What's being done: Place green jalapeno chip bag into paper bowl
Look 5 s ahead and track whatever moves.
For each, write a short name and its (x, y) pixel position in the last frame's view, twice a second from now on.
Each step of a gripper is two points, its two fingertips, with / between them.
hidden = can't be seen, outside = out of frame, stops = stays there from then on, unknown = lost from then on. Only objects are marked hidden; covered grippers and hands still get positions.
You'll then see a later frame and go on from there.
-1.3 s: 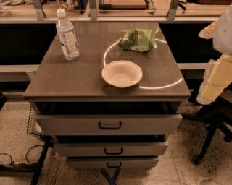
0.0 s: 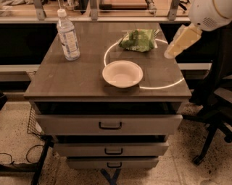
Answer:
green jalapeno chip bag: (138, 40) (138, 40) (138, 40) (138, 40) (138, 40) (138, 40) (137, 41) (135, 41) (135, 41) (136, 40) (134, 39)
robot gripper: (168, 56)/(166, 53) (163, 52)/(161, 48) (158, 48)/(155, 44) (147, 43)/(147, 40) (143, 41)/(144, 38) (142, 41)/(142, 38) (140, 42)/(142, 37) (139, 43)/(141, 36) (138, 42)/(140, 36) (140, 40)/(141, 36) (139, 39)/(140, 36)

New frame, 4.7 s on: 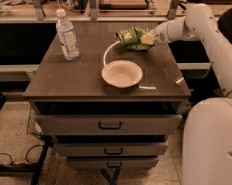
green jalapeno chip bag: (136, 39) (132, 36) (126, 28) (130, 21) (133, 14) (143, 18) (147, 35) (147, 52) (144, 60) (140, 60) (130, 59)
robot gripper: (141, 40)/(142, 37) (137, 36)/(138, 33) (130, 26)/(131, 23) (134, 19)/(135, 15) (137, 11)/(138, 8) (148, 15)/(149, 11) (152, 32)/(154, 28) (153, 49)/(154, 44) (150, 56)/(151, 52) (146, 56)/(147, 52) (136, 55)/(137, 51)

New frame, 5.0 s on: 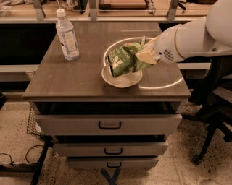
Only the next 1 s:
green jalapeno chip bag: (130, 59) (127, 60) (125, 60)

